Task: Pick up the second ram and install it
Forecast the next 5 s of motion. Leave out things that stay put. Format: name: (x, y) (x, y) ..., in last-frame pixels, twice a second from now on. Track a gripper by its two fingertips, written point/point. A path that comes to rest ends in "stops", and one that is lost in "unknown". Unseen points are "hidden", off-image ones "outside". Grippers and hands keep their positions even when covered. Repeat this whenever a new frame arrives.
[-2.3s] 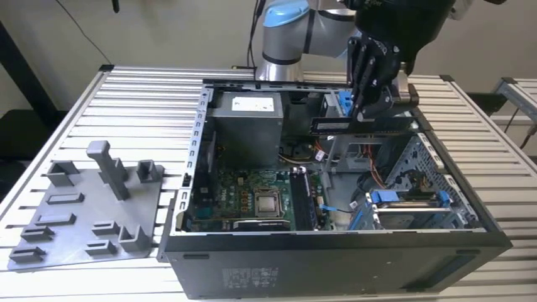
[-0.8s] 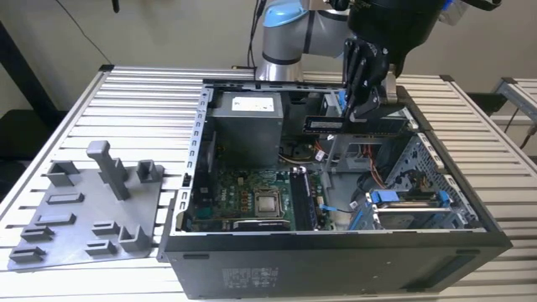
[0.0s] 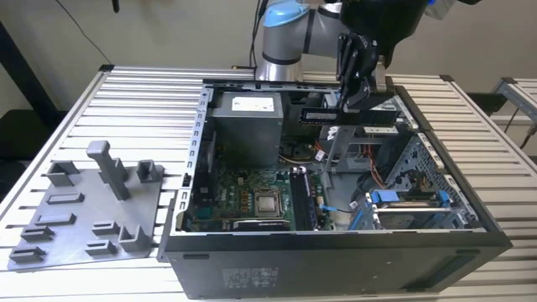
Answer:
RAM stick: (348, 117) (343, 112) (338, 106) (332, 101) (329, 97) stops
gripper: (343, 118)/(343, 120) (336, 111)/(337, 113) (330, 104)/(331, 106) (326, 100)/(326, 102) (322, 98)/(323, 99) stops

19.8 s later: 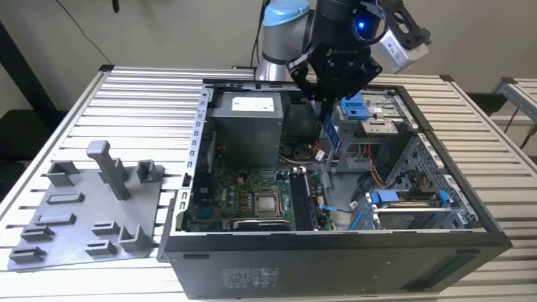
RAM stick: (326, 121) (326, 121) (326, 122) (325, 124) (324, 126) (325, 128) (326, 132) (326, 135) (326, 137) stops
gripper: (323, 116)/(321, 116) (323, 117)/(321, 117) (323, 118)/(320, 118) (323, 119)/(320, 119) (323, 121)/(320, 121) (323, 122)/(321, 122) (324, 124)/(321, 124) (323, 128)/(321, 128) stops

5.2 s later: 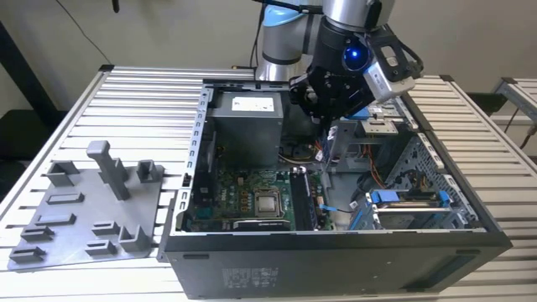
RAM stick: (325, 141) (324, 145) (323, 149) (322, 152) (320, 157) (319, 159) stops
gripper: (323, 132)/(320, 132) (322, 135)/(319, 135) (321, 139)/(319, 139) (320, 142)/(317, 142) (318, 146)/(316, 146) stops

